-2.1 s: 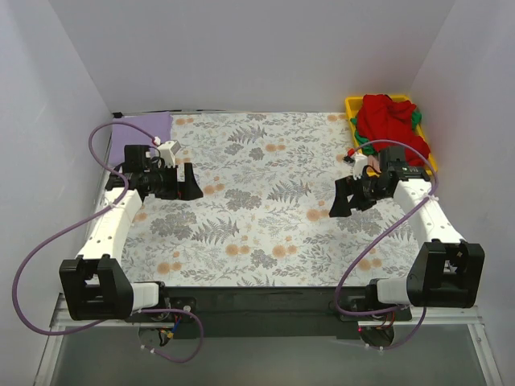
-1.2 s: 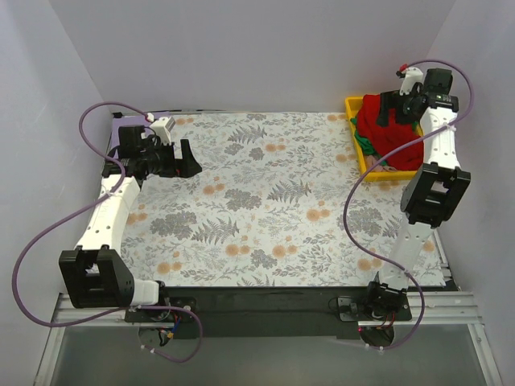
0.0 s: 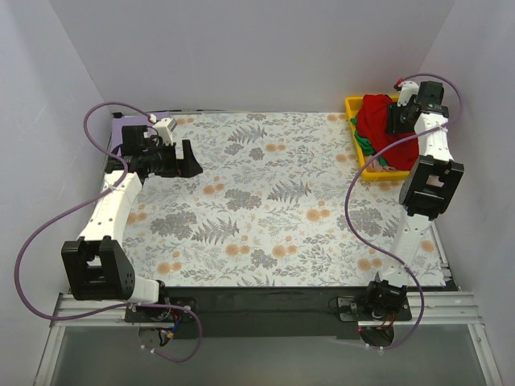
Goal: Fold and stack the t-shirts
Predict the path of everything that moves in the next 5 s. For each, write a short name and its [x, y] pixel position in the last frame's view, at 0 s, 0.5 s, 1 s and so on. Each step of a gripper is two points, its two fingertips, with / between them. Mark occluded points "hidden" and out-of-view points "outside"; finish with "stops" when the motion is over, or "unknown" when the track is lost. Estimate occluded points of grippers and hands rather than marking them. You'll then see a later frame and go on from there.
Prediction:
red t-shirt: [389, 131] [390, 132] [391, 120] [360, 124] [307, 147] [253, 170] [258, 213] [259, 219] [258, 218] [255, 213] [253, 200]
robot's left gripper: [181, 169]/[203, 169] [181, 168]/[203, 168] [181, 167]/[203, 167] [180, 164]/[203, 163] [180, 169]/[202, 166] [174, 164]/[198, 161] [177, 177]/[199, 185] [182, 220]/[198, 229] [186, 235]/[201, 247] [183, 202]/[184, 203] [177, 203]/[186, 210]
robot's right gripper: [387, 131]/[398, 129] [393, 131]/[393, 131] [415, 73]/[415, 73] [402, 19]/[402, 19] outside [301, 44]/[301, 44] [333, 156]/[355, 140] [328, 203]/[343, 188] [332, 209]/[345, 197] [329, 195]/[338, 187] [334, 190]/[342, 182]

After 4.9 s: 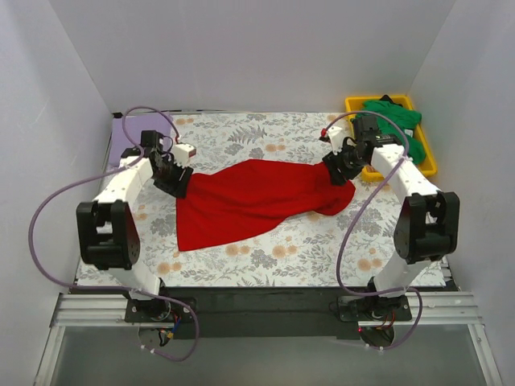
red t-shirt: [253, 200] [253, 200] [253, 200] [253, 200] [253, 200] [253, 201] [272, 207] [270, 206] [268, 204] stops
robot's left gripper: [175, 191]/[186, 197] [183, 229]/[192, 237] [184, 234]/[193, 244] [182, 235]/[189, 248] [182, 243]/[185, 251] [179, 248]/[179, 250] [169, 211]/[169, 212] [177, 219]/[177, 220] stops
robot's right gripper: [331, 184]/[341, 175] [329, 208]/[335, 201] [324, 218]/[331, 209] [327, 210]/[328, 209] [327, 213]/[327, 213] [335, 214]/[335, 214] [349, 209]/[349, 209] [347, 213]/[353, 201] [335, 243]/[337, 230] [335, 249]/[337, 239] [337, 234]/[337, 234]

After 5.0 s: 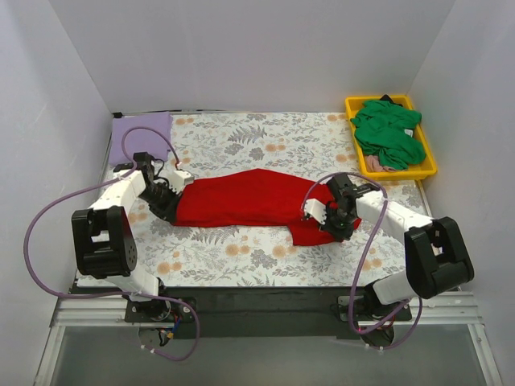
red t-shirt: [268, 203] [275, 184] [271, 146] [309, 161] [280, 217] [261, 243] [261, 235] [261, 226] stops
robot's left gripper: [175, 221]/[176, 221] [167, 166]/[168, 166] [139, 113]/[141, 113] [89, 107]/[92, 108] [124, 128]/[126, 129] [169, 184]/[170, 184] [171, 171]/[172, 171] [165, 166]/[173, 168] [182, 174]/[189, 176] [188, 187]/[194, 188] [186, 187]/[193, 188]
robot's right gripper: [337, 239]/[337, 239] [353, 144]/[353, 144] [405, 80]/[405, 80] outside [392, 95]/[392, 95] [333, 156]/[333, 156] [329, 140]/[329, 140] [324, 140]/[337, 122] [328, 161]/[329, 160] [343, 182]/[346, 179] [339, 191]/[340, 190]

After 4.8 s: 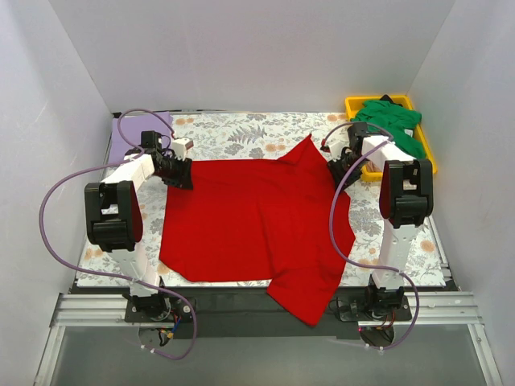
red t-shirt: [261, 225] [261, 225] [261, 224] [261, 222] [261, 217] [262, 209] [262, 203] stops
robot's left gripper: [187, 186]/[193, 188] [184, 193]/[186, 193] [185, 193]/[188, 193] [186, 184]/[189, 184] [190, 163]/[193, 163] [184, 174]/[191, 177] [179, 214]/[187, 218] [179, 221]/[187, 226] [171, 224]/[175, 227] [164, 233]/[169, 238] [179, 225]/[184, 229]
robot's right gripper: [337, 192]/[342, 189] [346, 186]/[346, 186] [345, 184]/[349, 182] [332, 186]/[333, 185] [335, 165]/[338, 163] [332, 172]/[339, 162] [331, 223]/[336, 215] stops

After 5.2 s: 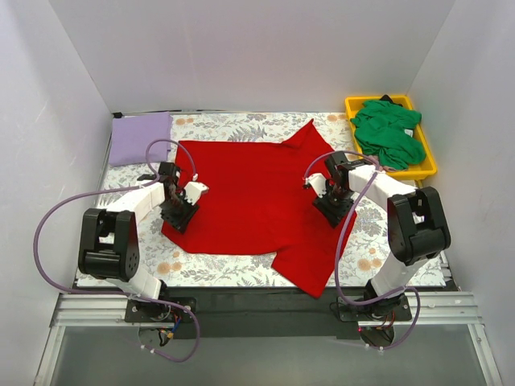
robot's left gripper: [179, 228]/[184, 232] [172, 234]/[177, 238] [160, 248]/[164, 253] [174, 241]/[180, 250] [184, 238]/[191, 245] [173, 235]/[180, 240] [168, 250]/[170, 256] [167, 248]/[168, 254] [167, 248]/[168, 254] [167, 249]/[168, 251] [167, 249]/[167, 250]
robot's right gripper: [333, 226]/[339, 219] [333, 228]/[339, 221] [332, 230]/[339, 221] [337, 245]/[343, 230] [331, 268]/[331, 253] [334, 264]/[335, 258] [335, 260]/[335, 260] [332, 264]/[334, 251] [336, 267]/[336, 254] [341, 257]/[341, 257] [341, 242]/[341, 242]

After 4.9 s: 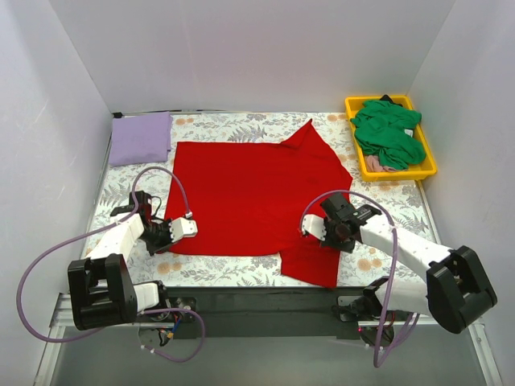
red t-shirt: [261, 202] [261, 196] [261, 189] [261, 184] [261, 183] [261, 183] [261, 183] [261, 183] [261, 183] [261, 187] [261, 190]
robot's left gripper: [167, 249]/[168, 251] [166, 229]/[167, 231] [168, 215]/[168, 216] [170, 205]/[170, 206] [171, 203]/[171, 204] [171, 201]/[171, 201] [167, 196]/[170, 199] [165, 199]/[173, 203] [171, 218]/[177, 220] [167, 222]/[171, 224] [199, 194]/[204, 204]
robot's right gripper: [342, 246]/[342, 246] [341, 226]/[341, 226] [342, 200]/[342, 200] [338, 194]/[338, 194] [338, 192]/[338, 192] [338, 192]/[338, 192] [341, 190]/[343, 185] [346, 198]/[350, 193] [348, 217]/[350, 216] [352, 227]/[352, 227] [351, 212]/[355, 208]

